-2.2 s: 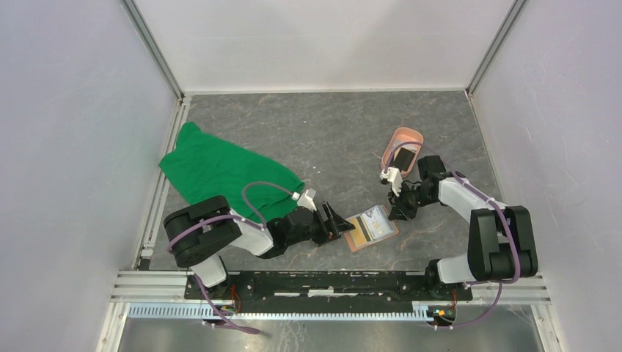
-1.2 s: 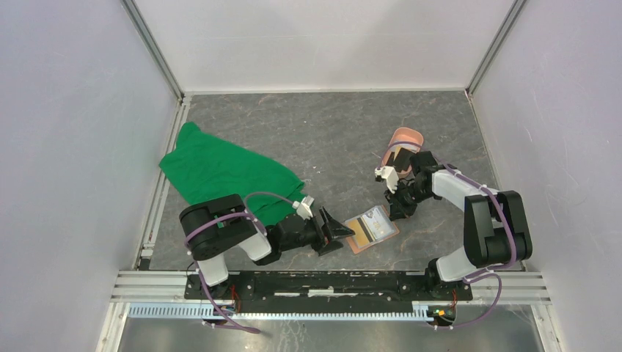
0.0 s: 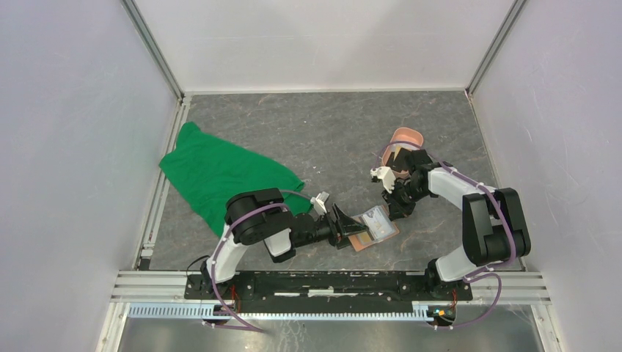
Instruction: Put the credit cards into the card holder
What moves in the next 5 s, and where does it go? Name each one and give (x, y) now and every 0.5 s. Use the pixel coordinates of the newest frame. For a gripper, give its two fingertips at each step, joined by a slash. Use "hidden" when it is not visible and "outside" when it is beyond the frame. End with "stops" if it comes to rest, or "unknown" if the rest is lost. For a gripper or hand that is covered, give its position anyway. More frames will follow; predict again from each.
tan leather card holder: (371, 229) (371, 229) (372, 227) (377, 222) (379, 221) (382, 221) (384, 221) stops
robot's left gripper: (362, 238)/(368, 229) (357, 241)/(359, 239) (358, 236)/(358, 236) (360, 226)/(367, 226) (365, 225)/(376, 225) (376, 221)/(388, 222) (381, 220)/(393, 221) (385, 216)/(398, 218) (386, 218)/(398, 219) (392, 219)/(395, 220) (394, 220)/(395, 220)
robot's right gripper: (390, 220)/(390, 219) (388, 220)/(390, 215) (396, 203)/(401, 193) (398, 200)/(403, 191) (401, 202)/(407, 194) (405, 205)/(411, 198) (405, 210)/(410, 205) (404, 210)/(407, 207) (406, 208)/(406, 208) (404, 205)/(404, 205) (396, 208)/(396, 208)

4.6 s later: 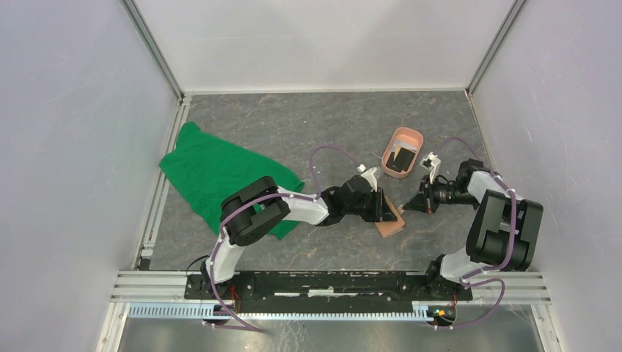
robot's left gripper: (393, 219)/(395, 219) (394, 220)/(395, 220) (386, 216)/(390, 216) (383, 207)/(385, 207) (383, 207)/(384, 207) (384, 208)/(384, 208) (380, 204)/(382, 204) (363, 210)/(366, 210) (377, 218)/(377, 218) stops
robot's right gripper: (403, 206)/(403, 206) (394, 208)/(394, 208) (394, 208)/(394, 208) (394, 205)/(394, 205) (392, 203)/(392, 203) (387, 212)/(387, 212) (385, 212)/(385, 212) stops

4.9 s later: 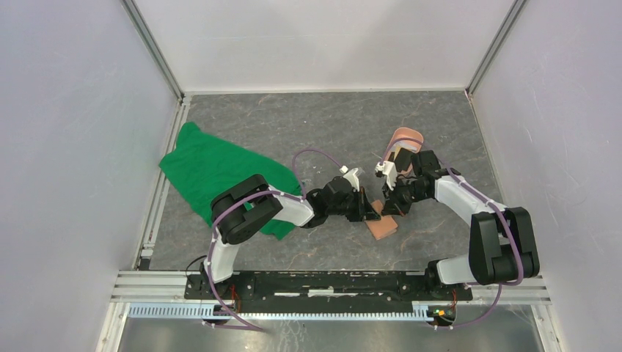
robot's left gripper: (379, 218)/(379, 218) (379, 218)/(379, 218) (371, 218)/(372, 218) (371, 222)/(374, 220) (360, 212)/(363, 211) (321, 189)/(340, 197) (350, 207)/(364, 216) (357, 209)/(367, 215) (365, 211)/(365, 211) stops

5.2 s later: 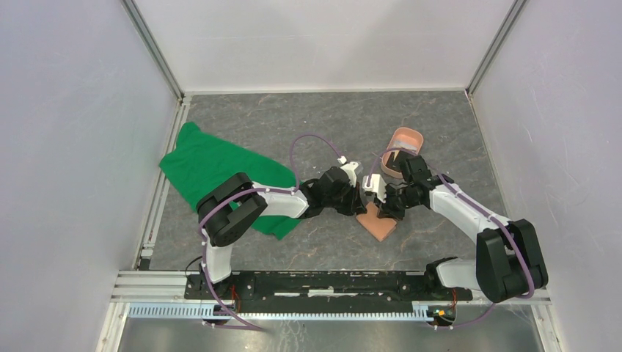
robot's left gripper: (365, 211)/(365, 211) (365, 211)/(365, 211) (365, 211)/(365, 211) (365, 211)/(365, 211) (365, 211)/(365, 211) (362, 210)/(365, 211) (339, 171)/(357, 177) (296, 166)/(316, 173) (282, 177)/(304, 182) (272, 149)/(296, 155) (266, 150)/(289, 157)
robot's right gripper: (376, 216)/(376, 216) (376, 216)/(376, 216) (376, 217)/(376, 217) (377, 219)/(377, 219) (377, 220)/(377, 220) (377, 228)/(377, 212) (390, 197)/(399, 173) (410, 182)/(429, 160) (417, 182)/(439, 163) (434, 137)/(467, 124) (433, 133)/(466, 117)

